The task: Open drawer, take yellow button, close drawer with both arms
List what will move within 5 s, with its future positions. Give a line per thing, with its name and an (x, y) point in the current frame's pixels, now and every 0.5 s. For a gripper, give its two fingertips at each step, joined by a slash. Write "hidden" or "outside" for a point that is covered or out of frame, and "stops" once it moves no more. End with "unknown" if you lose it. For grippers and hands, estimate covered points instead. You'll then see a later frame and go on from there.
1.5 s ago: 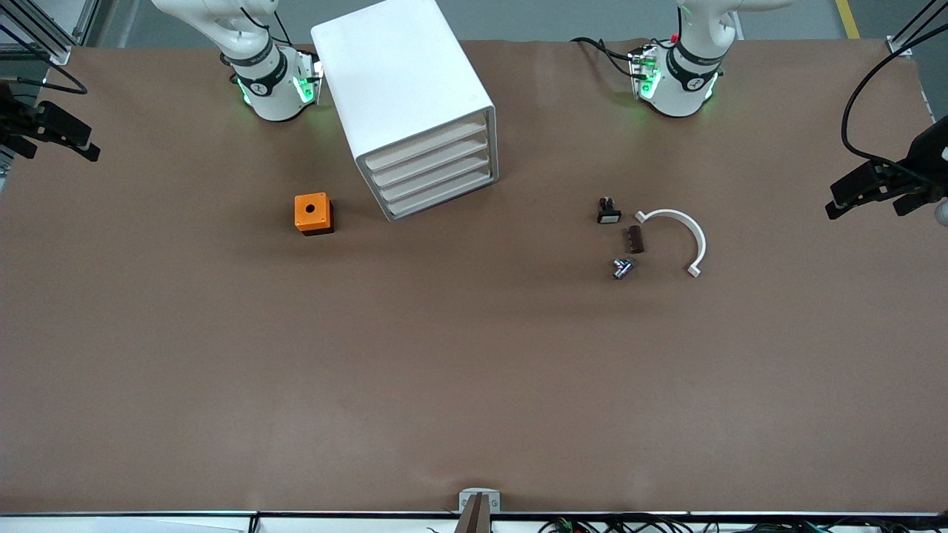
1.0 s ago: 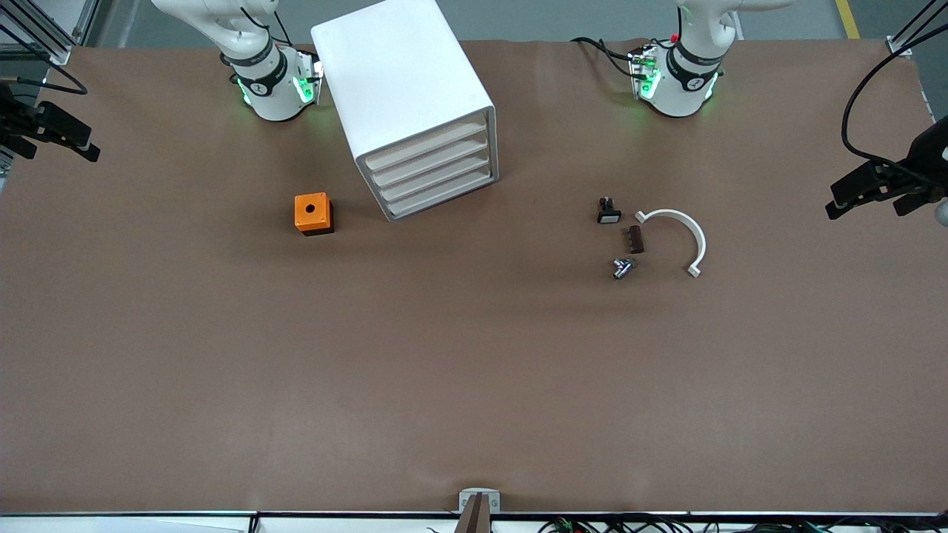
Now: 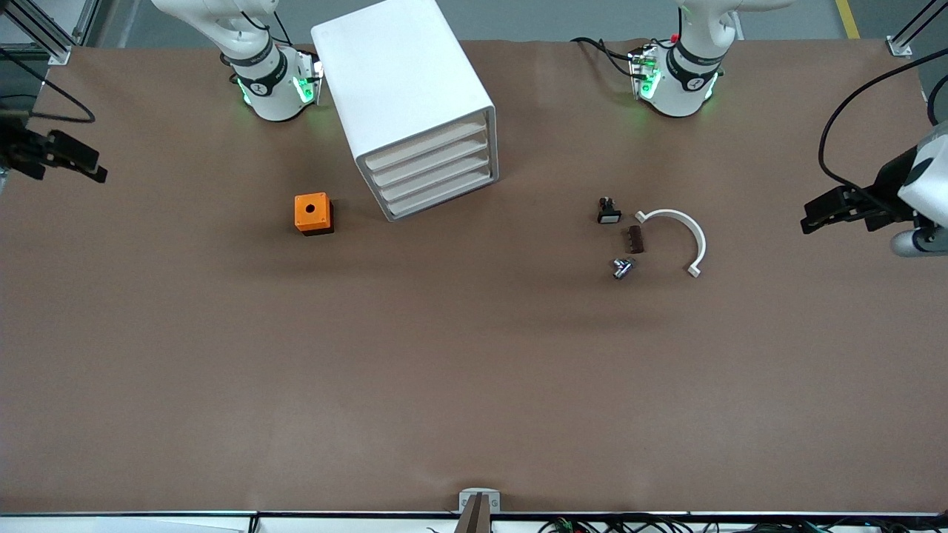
robot's left gripper: (806, 228)/(865, 225) (755, 236)/(811, 235) (693, 245)/(745, 240) (655, 243)/(706, 234) (600, 242)/(642, 216) (553, 236)/(583, 201) (527, 234)/(544, 193) (508, 228)/(514, 186) (490, 209)/(492, 174) (473, 184)/(474, 154) (459, 159)/(460, 140)
robot's right gripper: (45, 174)/(103, 177) (69, 211)/(123, 214) (72, 222)/(125, 226) (83, 217)/(133, 228) (130, 209)/(172, 231) (206, 195)/(247, 224) (230, 191)/(270, 221) (229, 191)/(269, 221) (230, 191)/(270, 221) (230, 191)/(270, 221) (237, 189)/(278, 218)

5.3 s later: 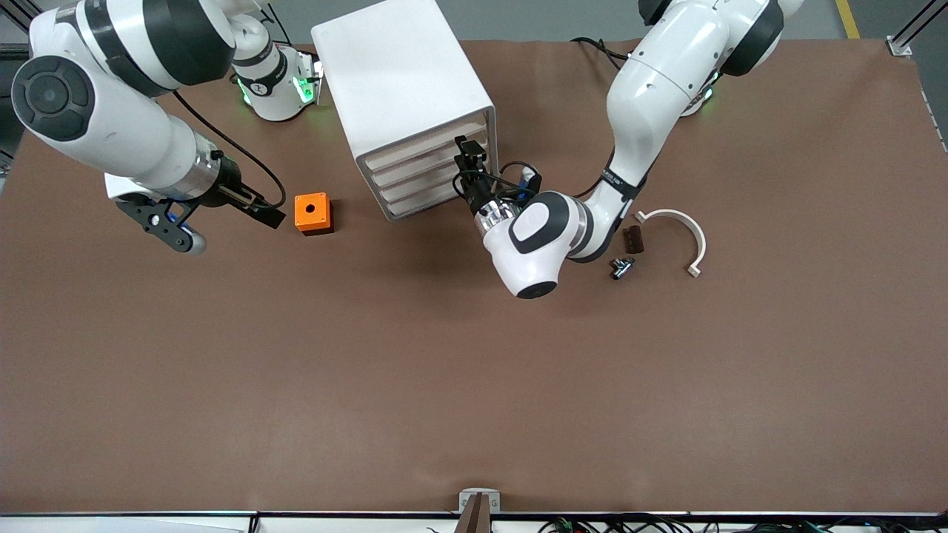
white drawer: (407, 98) (407, 98) (407, 98) (407, 98) (407, 98) (412, 106) (423, 130) (434, 155) (439, 166) stops
yellow push button with black body: hidden hidden hidden hidden hidden hidden (438, 148) (444, 160) (447, 171) stops
robot's left gripper: (458, 153)/(458, 136) (454, 143)/(454, 126) (451, 131)/(451, 116) (450, 123)/(450, 118) (451, 122)/(451, 120) (453, 127)/(453, 125) (467, 151)/(467, 148) (478, 171)/(478, 168) (484, 180)/(484, 177) (488, 201)/(491, 180) (490, 217)/(504, 184)
robot's right gripper: (238, 189)/(279, 218) (244, 189)/(285, 217) (273, 187)/(312, 217) (309, 181)/(345, 214) (350, 175)/(382, 209) (377, 170)/(408, 204) (384, 165)/(416, 199) (408, 157)/(438, 191) (430, 152)/(458, 185) (454, 153)/(481, 184) (449, 152)/(476, 185)

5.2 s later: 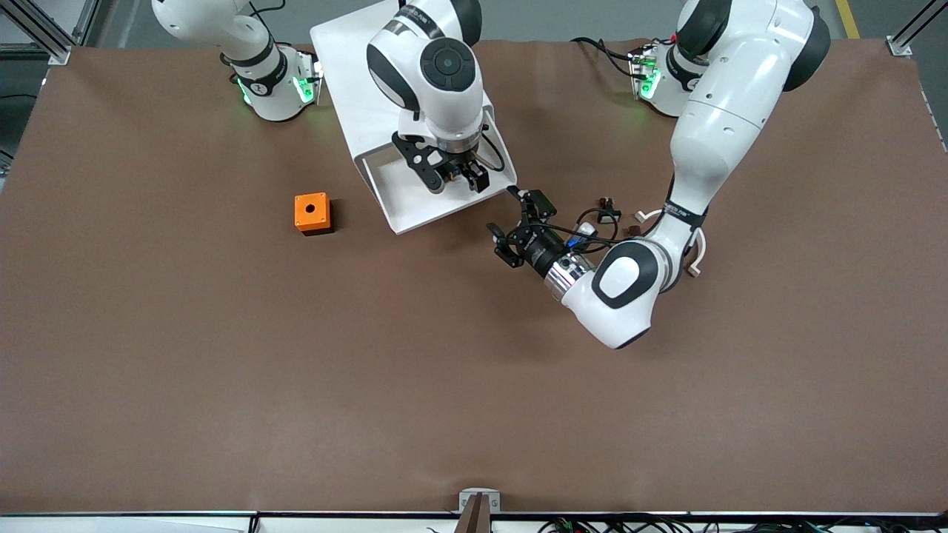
yellow push button with black body: (447, 173) (447, 173) (447, 173) (447, 173) (447, 173) (447, 173) (447, 173) (445, 177) (393, 196) (307, 228) (218, 262)
robot's left gripper: (490, 221)/(508, 187) (493, 240)/(519, 204) (494, 259)/(525, 228) (506, 275)/(542, 248) (499, 285)/(538, 262) (500, 297)/(540, 276) (506, 299)/(546, 278) (508, 300)/(547, 277) (507, 299)/(546, 276) (491, 286)/(531, 266) (480, 263)/(519, 242)
robot's right gripper: (447, 152)/(473, 185) (433, 148)/(461, 181) (433, 147)/(461, 180) (435, 148)/(463, 180) (436, 148)/(464, 180) (438, 150)/(462, 178) (444, 158)/(456, 172) (442, 162)/(455, 176) (405, 178)/(419, 193) (320, 215)/(336, 229) (217, 248)/(235, 259)

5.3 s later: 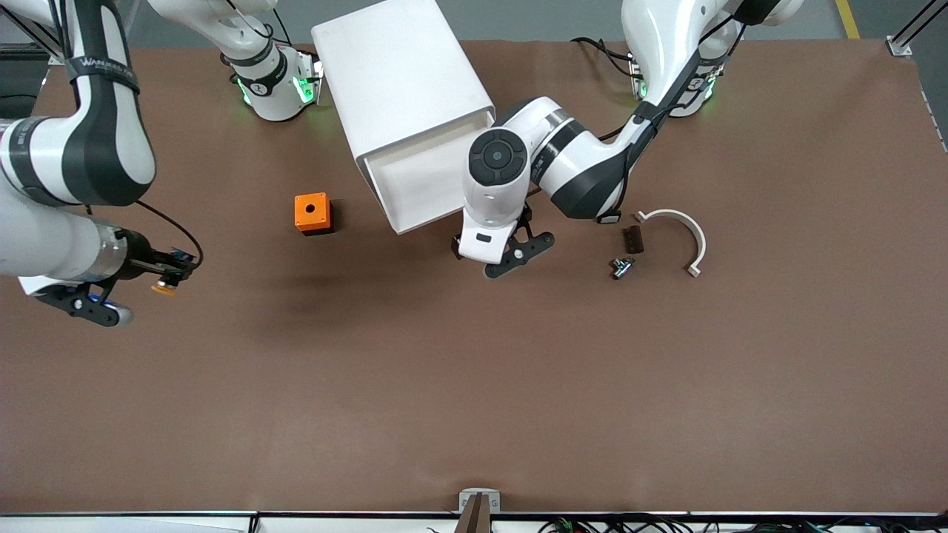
white drawer: (440, 167) (440, 167) (440, 167) (435, 157) (428, 141) (420, 124) (411, 106) (407, 98) stops
yellow push button with black body: (169, 280) (133, 296) (119, 308) (125, 315) (141, 319) (152, 322) (164, 324) stops
robot's left gripper: (471, 252)/(510, 230) (461, 241)/(500, 220) (450, 227)/(489, 208) (440, 214)/(480, 197) (436, 197)/(475, 179) (425, 180)/(463, 162) (415, 163)/(453, 147) (414, 161)/(452, 145) (415, 165)/(453, 148) (437, 203)/(476, 183) (500, 232)/(545, 210)
robot's right gripper: (171, 260)/(191, 268) (133, 277)/(153, 281) (109, 292)/(129, 295) (124, 305)/(142, 307) (133, 305)/(151, 307) (147, 311)/(165, 313) (160, 317)/(177, 318) (158, 317)/(180, 318) (147, 318)/(185, 319) (127, 318)/(169, 320) (121, 292)/(168, 294)

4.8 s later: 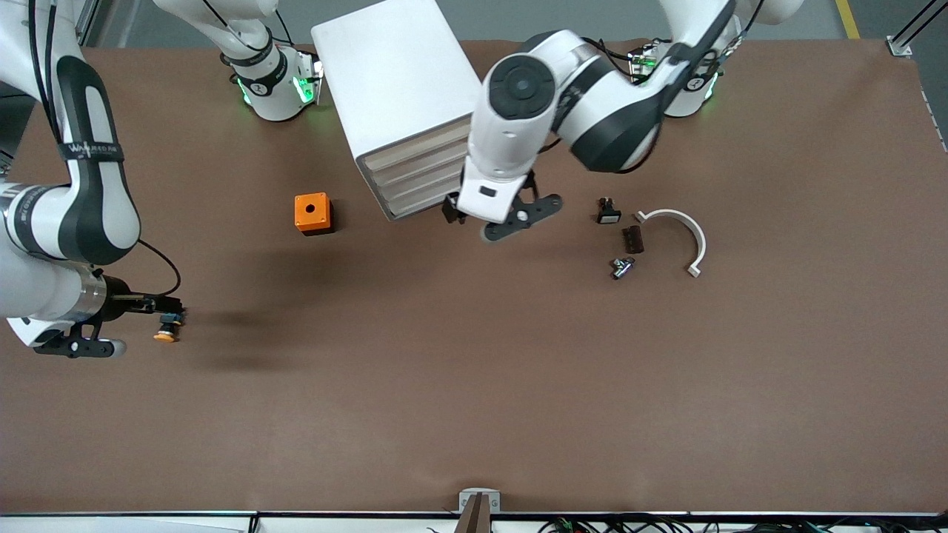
robot's left gripper: (461, 219)/(504, 198) (546, 236)/(594, 216) (613, 230)/(667, 218) (686, 210)/(744, 206) (756, 187)/(816, 185) (810, 174)/(867, 171) (837, 186)/(897, 183) (856, 207)/(918, 201) (860, 234)/(923, 229) stops
robot's right gripper: (131, 306)/(176, 308) (84, 261)/(135, 263) (57, 238)/(112, 241) (28, 236)/(87, 239) (25, 193)/(84, 197) (19, 178)/(81, 180) (35, 167)/(95, 168) (39, 156)/(98, 157) stops

